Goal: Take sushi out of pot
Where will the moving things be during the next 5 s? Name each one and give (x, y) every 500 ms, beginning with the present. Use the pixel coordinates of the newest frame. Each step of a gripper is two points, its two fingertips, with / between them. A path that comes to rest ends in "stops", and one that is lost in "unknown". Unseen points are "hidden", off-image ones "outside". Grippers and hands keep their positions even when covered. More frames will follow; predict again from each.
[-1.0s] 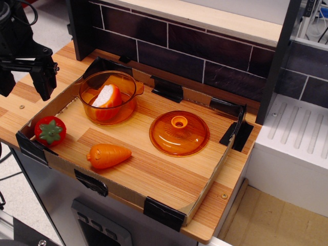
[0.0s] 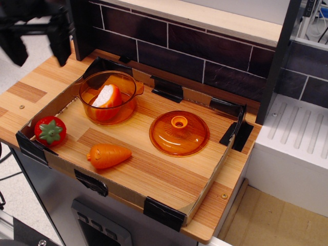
orange and white toy sushi: (107, 103) (107, 103) (107, 103) (107, 103) (107, 102) (107, 102) (107, 102) (105, 90) (102, 77) (127, 109) (139, 128)
black robot gripper: (20, 65)/(63, 65) (50, 68)/(90, 69) (72, 74)/(110, 75) (80, 84)/(117, 86) (86, 91)/(121, 92) (90, 96)/(121, 97) (94, 101)/(121, 101) (91, 91)/(120, 89) (88, 81)/(119, 77) (112, 115)/(143, 105) (124, 133)/(155, 121)

